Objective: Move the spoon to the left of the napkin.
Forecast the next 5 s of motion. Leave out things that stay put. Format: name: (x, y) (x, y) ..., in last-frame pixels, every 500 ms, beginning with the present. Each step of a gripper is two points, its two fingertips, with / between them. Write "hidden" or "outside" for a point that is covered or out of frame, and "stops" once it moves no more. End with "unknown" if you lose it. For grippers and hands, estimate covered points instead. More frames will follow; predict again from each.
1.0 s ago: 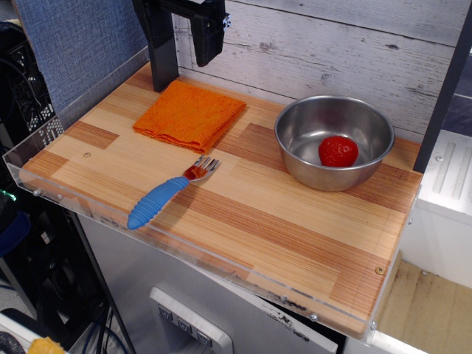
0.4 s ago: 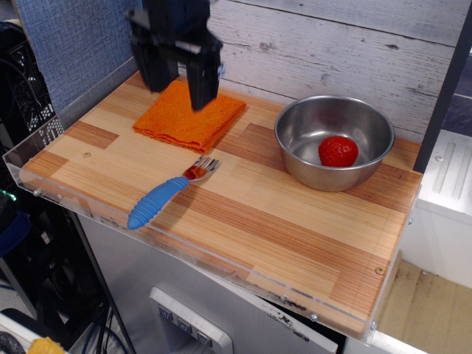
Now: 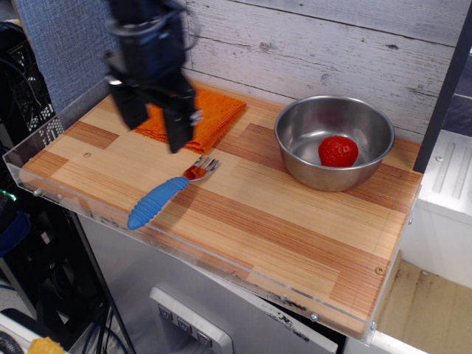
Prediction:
blue-handled fork: (170, 192) (170, 192) (170, 192) (168, 191) (165, 190) (167, 189) (155, 171) (140, 149) (125, 126) (117, 119) (111, 122)
black robot gripper: (136, 127)/(176, 150) (133, 154)/(173, 176) (145, 176)/(183, 195) (152, 177)/(183, 194) (155, 180)/(177, 192) (156, 187)/(188, 206) (147, 170)/(176, 187) (135, 147)/(158, 161) (123, 124)/(141, 134) (113, 117)/(131, 127) (106, 119)/(124, 129)

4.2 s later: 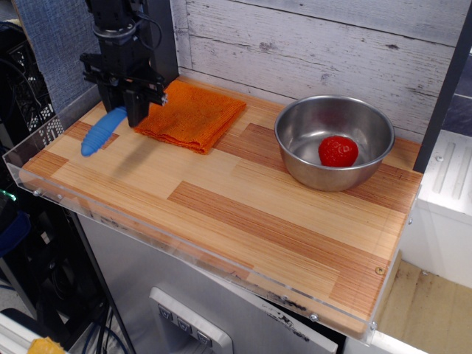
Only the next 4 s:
blue-handled fork: (120, 117) (114, 120) (109, 123) (103, 126) (100, 130) stops
black robot gripper: (117, 115)/(134, 125) (110, 118)/(128, 128) (104, 121)/(122, 130) (97, 123)/(116, 133) (96, 115)/(127, 130) (106, 97)/(144, 116) (115, 82)/(158, 104) (116, 76)/(160, 97) (112, 74)/(157, 94)

